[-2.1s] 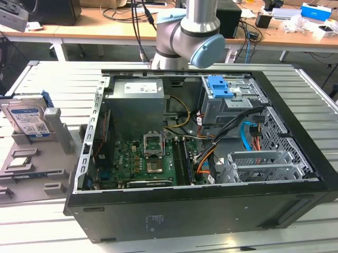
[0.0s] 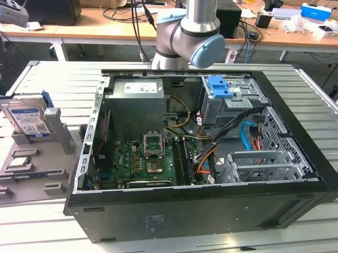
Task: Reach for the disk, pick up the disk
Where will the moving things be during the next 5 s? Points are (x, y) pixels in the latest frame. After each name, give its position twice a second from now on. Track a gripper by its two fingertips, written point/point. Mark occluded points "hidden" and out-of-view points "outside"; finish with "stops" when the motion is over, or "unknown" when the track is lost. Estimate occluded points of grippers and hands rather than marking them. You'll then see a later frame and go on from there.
gripper: (11, 114)/(11, 114) (11, 114)/(11, 114) (11, 114)/(11, 114) (11, 114)/(11, 114) (11, 114)/(11, 114) (11, 114)/(11, 114) (12, 112)/(10, 117) (14, 108)/(7, 120) (15, 106)/(6, 121) (16, 104)/(7, 119) (16, 103)/(8, 117)

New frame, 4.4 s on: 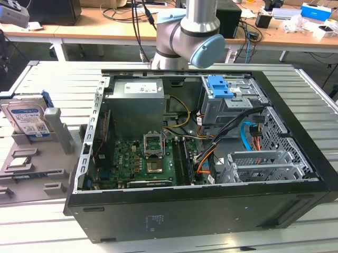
gripper: (16, 105)/(7, 119) (16, 103)/(8, 117) (17, 103)/(8, 117) (18, 105)/(10, 119) (20, 108)/(12, 122) (23, 106)/(15, 120) (25, 110)/(18, 123) (28, 114)/(20, 127) (30, 117)/(23, 130) (31, 120)/(25, 133) (31, 120)/(25, 133)

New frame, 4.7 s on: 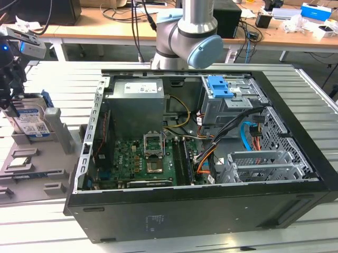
hard disk in blue caddy: (31, 118) (30, 118) (30, 119) (30, 119) (29, 118) (29, 118) (28, 115) (27, 112) (25, 110) (24, 106) (21, 101)
gripper: (31, 120)/(25, 133) (31, 122)/(26, 131) (31, 123)/(26, 131) (31, 123)/(26, 131) (31, 123)/(26, 131) (30, 122)/(26, 130) (29, 120)/(25, 129) (27, 117)/(23, 125) (25, 114)/(21, 123) (23, 111)/(18, 119) (20, 106)/(15, 115)

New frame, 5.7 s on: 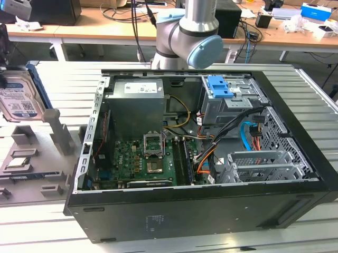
hard disk in blue caddy: (18, 94) (16, 89) (14, 84) (12, 79) (10, 73) (7, 68) (5, 63) (3, 56) (3, 48) (2, 39) (1, 31)
gripper: (15, 99)/(10, 107) (13, 95)/(7, 103) (10, 90)/(4, 98) (5, 83)/outside (3, 79)/outside outside outside outside outside outside outside

